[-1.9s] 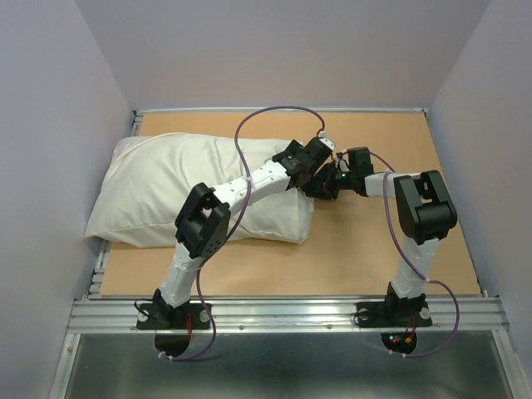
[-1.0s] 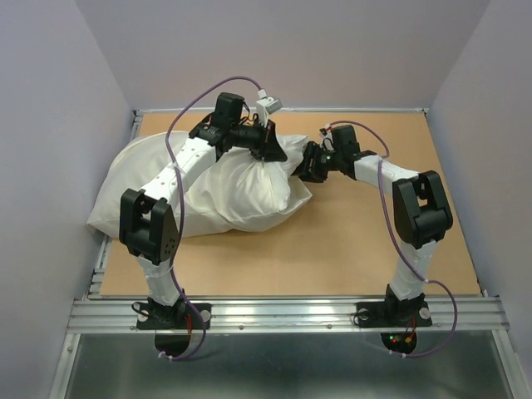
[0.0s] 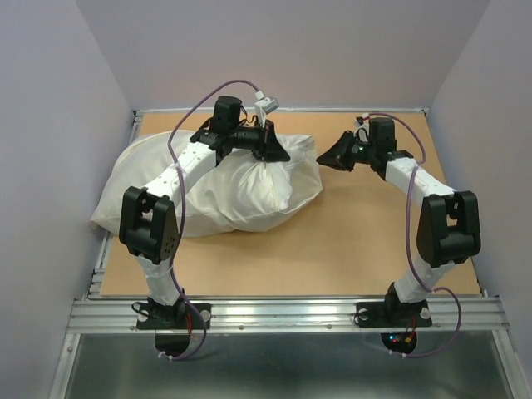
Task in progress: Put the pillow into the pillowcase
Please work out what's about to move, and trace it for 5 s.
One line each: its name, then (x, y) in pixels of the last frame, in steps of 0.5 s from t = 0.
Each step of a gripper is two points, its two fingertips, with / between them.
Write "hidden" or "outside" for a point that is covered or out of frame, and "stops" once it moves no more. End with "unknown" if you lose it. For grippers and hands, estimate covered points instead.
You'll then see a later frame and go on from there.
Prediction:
cream pillowcase: (204, 184) (205, 184) (206, 184) (208, 185) (207, 183) (206, 183) (208, 180) (214, 178) (217, 175) (219, 177) (222, 178)
white pillow: (201, 184) (203, 183) (204, 184) (203, 185) (203, 183) (202, 183) (204, 179) (210, 178) (213, 175) (215, 175) (219, 176)
robot's left gripper: (291, 158)/(291, 158) (295, 158)/(295, 158) (293, 158)/(293, 158) (290, 170)/(290, 170) (292, 167)/(292, 167) (292, 168)/(292, 168) (279, 177)/(279, 177) (291, 194)/(291, 194) (287, 180)/(288, 184) (298, 162)/(302, 176) (303, 160)/(307, 168)
robot's right gripper: (316, 160)/(317, 162) (278, 185)/(279, 186) (295, 185)/(296, 186) (320, 189)/(324, 191) (299, 185)/(312, 189) (304, 185)/(304, 185) (334, 165)/(334, 165) (320, 158)/(320, 158) (322, 170)/(322, 170) stops

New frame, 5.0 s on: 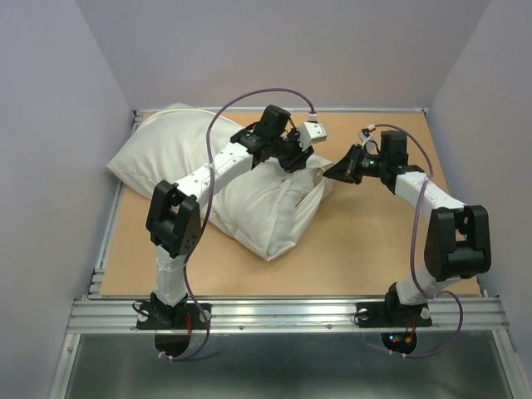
robot's left gripper: (303, 160)/(307, 167) (301, 157)/(307, 169) (300, 168)/(302, 171) (287, 142)/(287, 142) (286, 133)/(291, 140) (302, 142)/(308, 160) (313, 170)/(317, 185) (306, 150)/(314, 167) (306, 165)/(310, 177) (288, 182)/(288, 182) (301, 176)/(301, 176)

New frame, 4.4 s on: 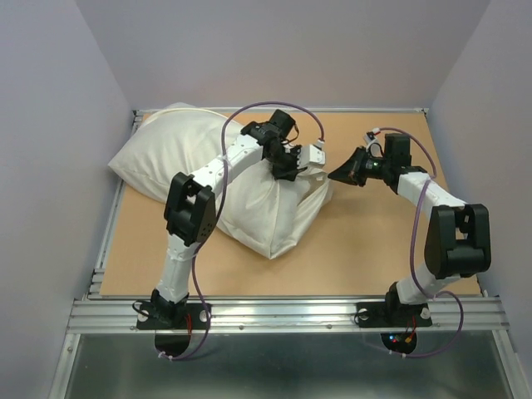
cream pillowcase: (223, 176) (228, 176) (233, 176) (236, 176) (231, 174) (225, 173) (226, 171) (239, 151) (250, 148) (251, 145) (248, 144)
white pillow: (220, 175) (225, 175) (230, 175) (233, 174) (228, 173) (224, 172) (224, 170) (234, 150) (246, 147) stops
robot's left gripper: (293, 181)/(293, 181) (293, 181)/(293, 181) (315, 154)/(319, 161) (314, 152)/(316, 175) (304, 190)/(302, 211) (295, 196)/(286, 217) (291, 206)/(288, 219) (286, 171)/(286, 171) (308, 163)/(308, 163) (317, 166)/(317, 166) (319, 158)/(319, 158)
robot's right gripper: (328, 175)/(328, 175) (327, 167)/(327, 167) (318, 167)/(318, 167) (321, 167)/(321, 167) (326, 163)/(326, 163) (326, 164)/(326, 164) (326, 164)/(326, 164) (327, 164)/(327, 164) (329, 165)/(329, 165) (342, 149)/(347, 155) (345, 173)/(350, 176)

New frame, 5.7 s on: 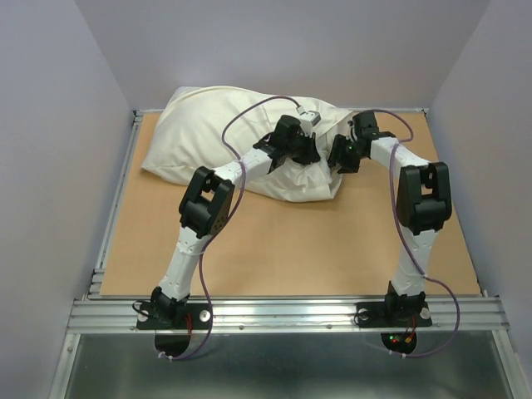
robot's left gripper: (319, 159)/(319, 159) (317, 157)/(317, 157) (324, 152)/(324, 152) (315, 159)/(317, 160) (317, 168)/(320, 183) (332, 165)/(329, 183) (333, 170)/(328, 187) (316, 178)/(306, 198) (319, 175)/(319, 175) (326, 175)/(326, 175) (303, 159)/(304, 167)
robot's right gripper: (325, 168)/(337, 172) (331, 171)/(331, 171) (324, 165)/(324, 165) (336, 170)/(336, 170) (335, 171)/(335, 171) (335, 171)/(335, 171) (336, 170)/(336, 170) (336, 171)/(336, 171) (335, 175)/(335, 175) (334, 167)/(334, 167) (333, 164)/(333, 165)

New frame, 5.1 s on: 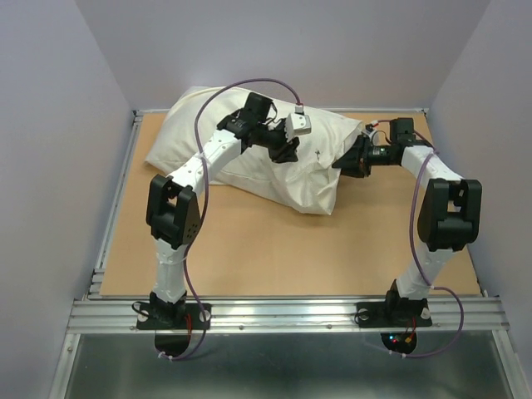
robot's left gripper: (298, 153)/(299, 161) (302, 154)/(304, 169) (323, 158)/(326, 176) (320, 171)/(320, 171) (320, 149)/(320, 149) (317, 157)/(317, 157) (316, 148)/(316, 148) (323, 144)/(323, 144) (347, 178)/(347, 178) (330, 184)/(329, 206) (306, 186)/(308, 206)
robot's right gripper: (332, 166)/(334, 172) (345, 175)/(353, 179) (341, 159)/(352, 163) (333, 168)/(344, 169) (330, 167)/(343, 167) (335, 147)/(335, 147) (320, 160)/(320, 160) (326, 137)/(336, 153) (363, 152)/(375, 165) (356, 156)/(370, 170) (352, 133)/(352, 133)

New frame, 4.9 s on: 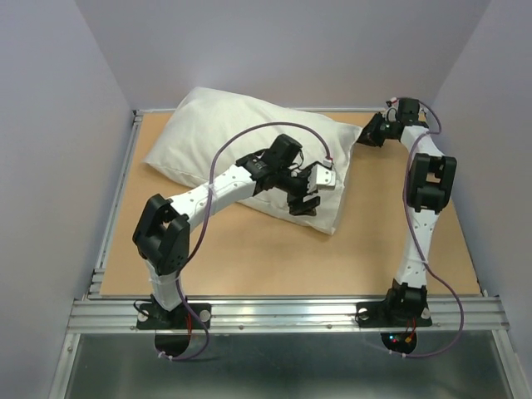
cream pillowcase: (256, 157) (262, 150) (264, 149) (265, 148) (265, 143) (270, 127) (286, 140) (295, 145) (295, 139) stops
robot's left gripper: (317, 193)/(316, 214) (210, 136)/(227, 151) (156, 162)/(173, 172) (146, 169)/(162, 180) (163, 171)/(172, 178) (166, 118)/(166, 118) (149, 86)/(149, 86) (158, 78)/(174, 83) (140, 82)/(168, 88) (182, 146)/(204, 150) (189, 159)/(211, 166)
robot's right gripper: (353, 139)/(353, 140) (371, 111)/(386, 121) (351, 167)/(370, 166) (339, 216)/(353, 215) (355, 184)/(355, 184) (394, 107)/(394, 107) (444, 62)/(444, 62) (409, 87)/(436, 92) (417, 85)/(450, 86) (377, 170)/(401, 173) (371, 187)/(394, 190)

